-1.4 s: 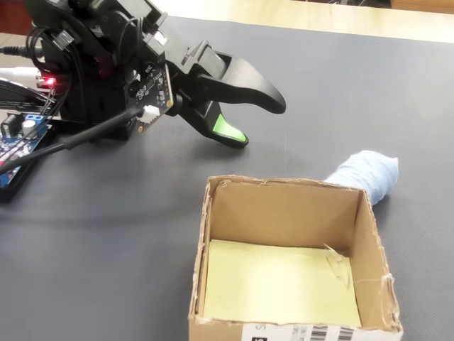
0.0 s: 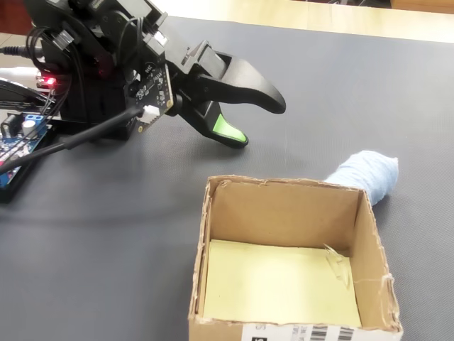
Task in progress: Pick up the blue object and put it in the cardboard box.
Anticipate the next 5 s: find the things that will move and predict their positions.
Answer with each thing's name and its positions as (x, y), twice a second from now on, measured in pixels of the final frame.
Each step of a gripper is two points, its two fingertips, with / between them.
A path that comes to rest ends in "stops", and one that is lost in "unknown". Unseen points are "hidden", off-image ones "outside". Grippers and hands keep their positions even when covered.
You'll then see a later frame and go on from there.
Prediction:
light blue yarn spool: (360, 182) (360, 182) (360, 182) (360, 182) (360, 182) (360, 182) (360, 182) (362, 183) (368, 185) (373, 130) (370, 89)
gripper: (279, 127)/(251, 142) (279, 127)/(251, 142) (279, 125)/(252, 141) (280, 118)/(253, 136) (315, 90)/(286, 116) (375, 98)/(335, 117) (379, 164)/(337, 166) (380, 190)/(346, 187) (385, 184)/(360, 185) (400, 126)/(375, 136) (399, 92)/(376, 109)

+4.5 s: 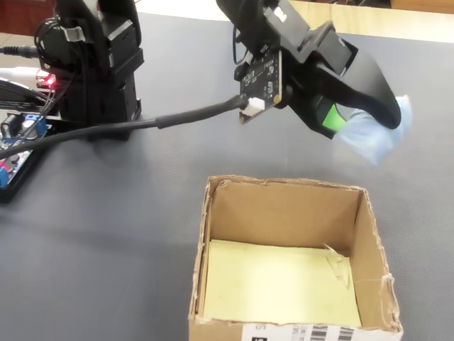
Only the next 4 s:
light blue yarn spool: (373, 130) (370, 89) (309, 141) (279, 304) (275, 302) stops
gripper: (400, 126)/(375, 136) (399, 92)/(376, 109) (330, 151)/(315, 164) (317, 165)/(295, 178) (350, 126)/(318, 147) (321, 104)/(293, 126) (284, 117)/(257, 135) (281, 121)/(254, 138) (281, 122)/(253, 138)

